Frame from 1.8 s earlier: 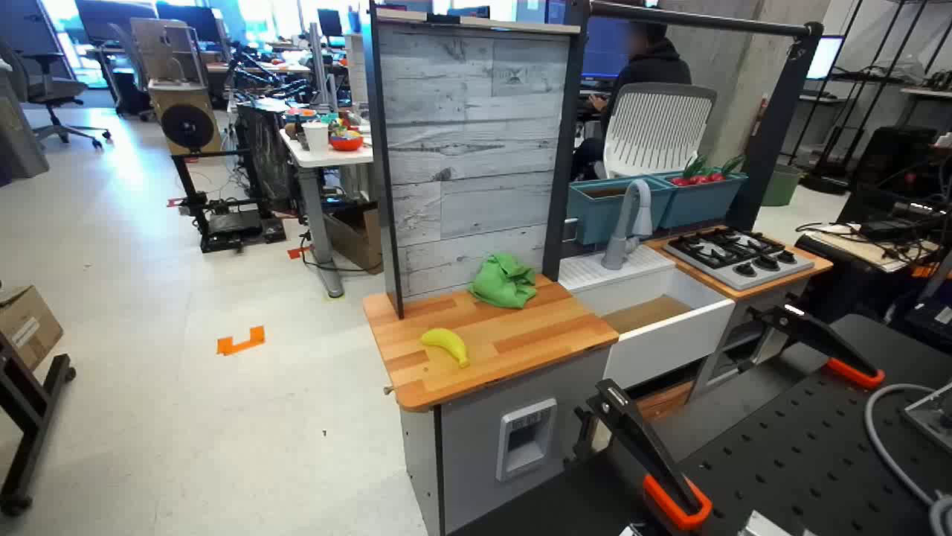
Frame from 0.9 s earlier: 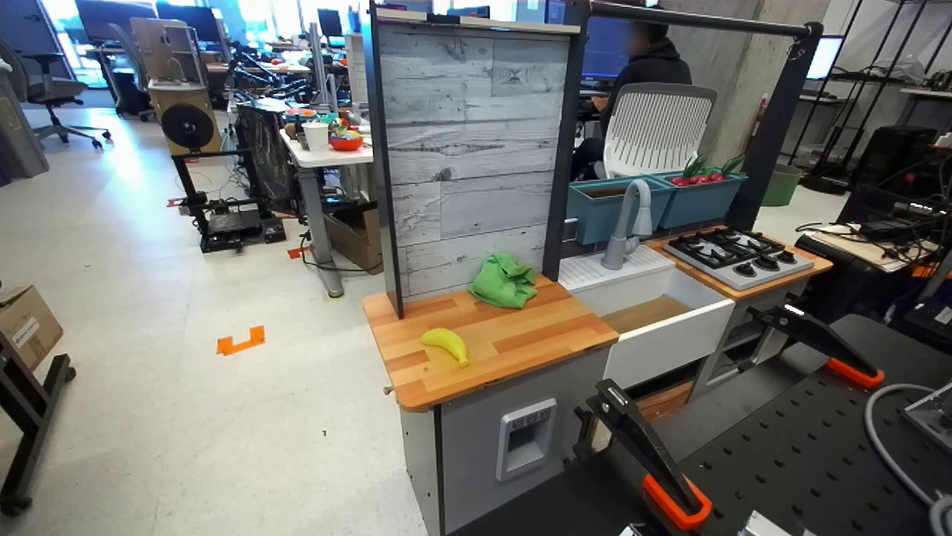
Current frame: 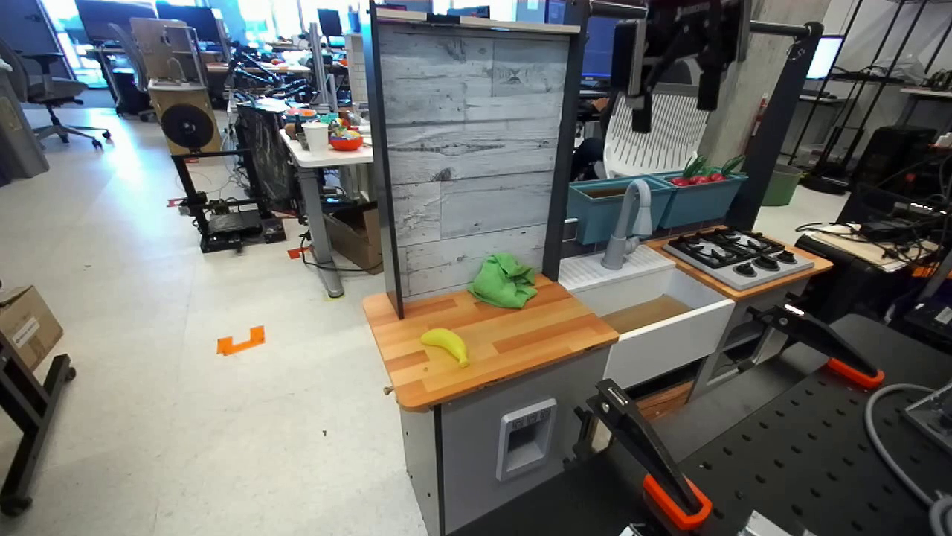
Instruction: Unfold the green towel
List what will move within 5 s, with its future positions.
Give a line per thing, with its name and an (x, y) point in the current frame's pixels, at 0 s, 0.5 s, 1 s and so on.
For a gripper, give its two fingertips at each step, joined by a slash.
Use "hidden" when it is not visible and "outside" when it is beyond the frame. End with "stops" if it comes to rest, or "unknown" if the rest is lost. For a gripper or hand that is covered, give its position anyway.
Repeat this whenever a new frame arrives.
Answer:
gripper: (704, 109)/(644, 129) (648, 170)/(595, 190) (602, 209)/(551, 225) (578, 237)/(530, 248) (564, 252)/(518, 263) (553, 256)/(508, 265) (552, 258)/(507, 267) (543, 263)/(499, 270) (531, 275)/(507, 279) (519, 278)/(518, 278) (521, 274)/(521, 274)

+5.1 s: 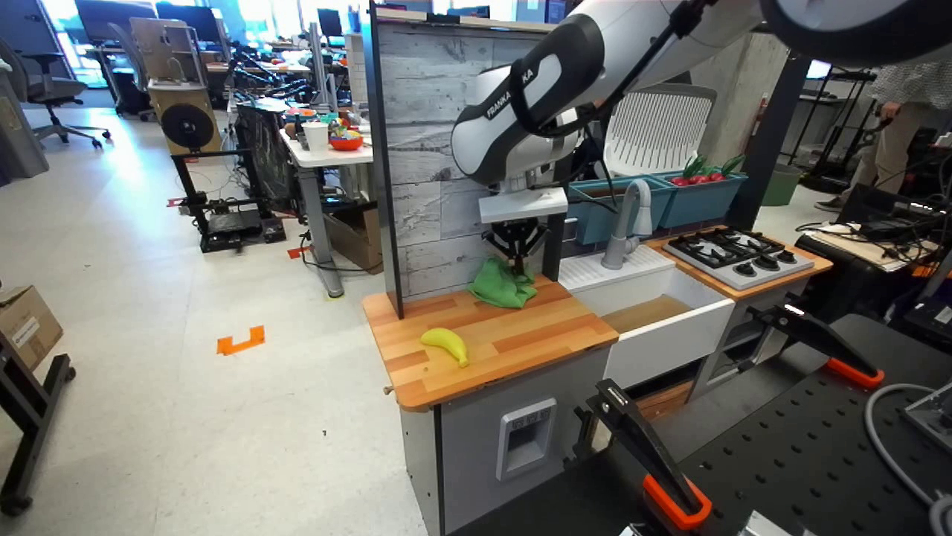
green towel: (503, 284) (503, 284) (501, 277) (503, 280) (503, 287) (501, 294) (501, 305) (503, 311) (508, 323) (510, 329) (509, 331)
gripper: (519, 273)/(518, 273) (506, 270)/(505, 270) (496, 247)/(495, 247) (521, 263)/(521, 263) (547, 288)/(546, 288) (545, 304)/(544, 305) (547, 325)/(547, 326) (547, 335)/(547, 336) (545, 315)/(537, 328) (546, 299)/(525, 332) (541, 287)/(516, 323)

